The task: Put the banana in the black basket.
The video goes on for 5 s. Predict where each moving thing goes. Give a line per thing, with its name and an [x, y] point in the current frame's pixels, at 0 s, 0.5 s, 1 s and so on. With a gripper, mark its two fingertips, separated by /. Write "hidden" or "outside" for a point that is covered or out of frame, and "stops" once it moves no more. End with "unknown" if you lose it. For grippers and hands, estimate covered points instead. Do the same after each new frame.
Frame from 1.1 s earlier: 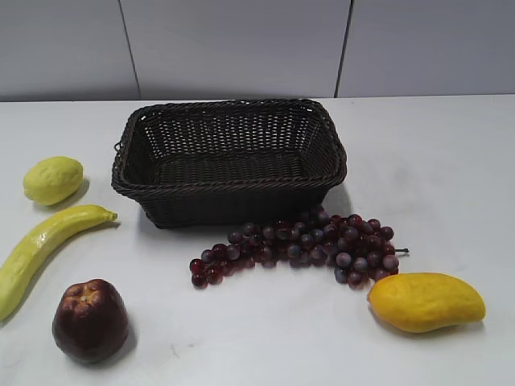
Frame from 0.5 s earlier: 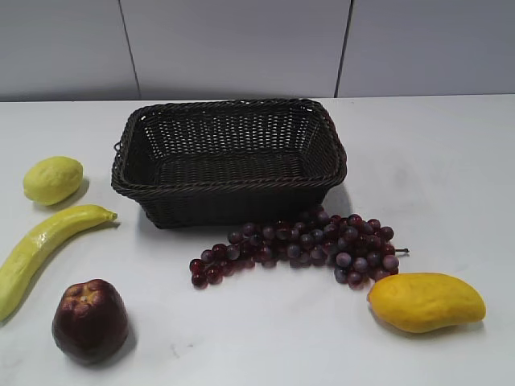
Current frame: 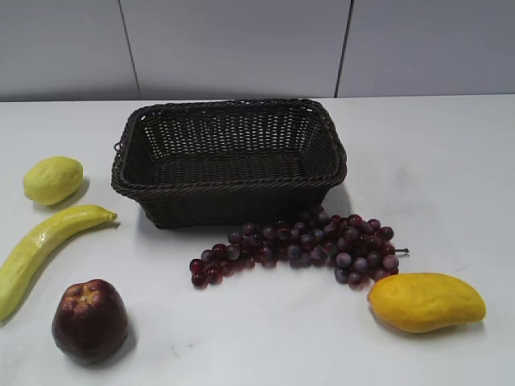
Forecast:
yellow banana: [43, 245] [43, 245] [43, 245] [43, 245] [43, 245] [41, 246] [31, 234] [15, 149] [39, 52] [109, 96] [180, 140]
robot's left gripper: outside outside outside outside/[37, 237] [5, 241]/[52, 254] [20, 250]/[52, 259] [9, 260]/[37, 268] outside/[9, 155] [37, 13]/[70, 13] [162, 46]/[192, 47] [176, 91]/[215, 95]

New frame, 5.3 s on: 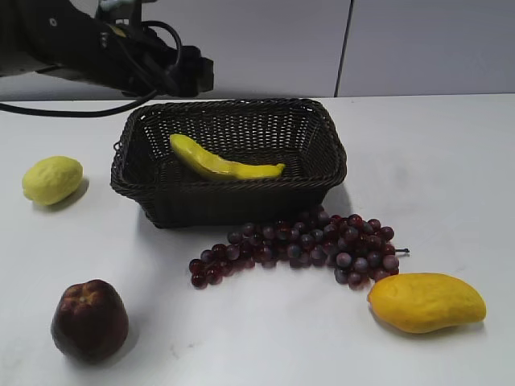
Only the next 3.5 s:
robot's left gripper: [171, 79]/[216, 84] [139, 76]/[184, 88] outside/[43, 105] outside outside stops

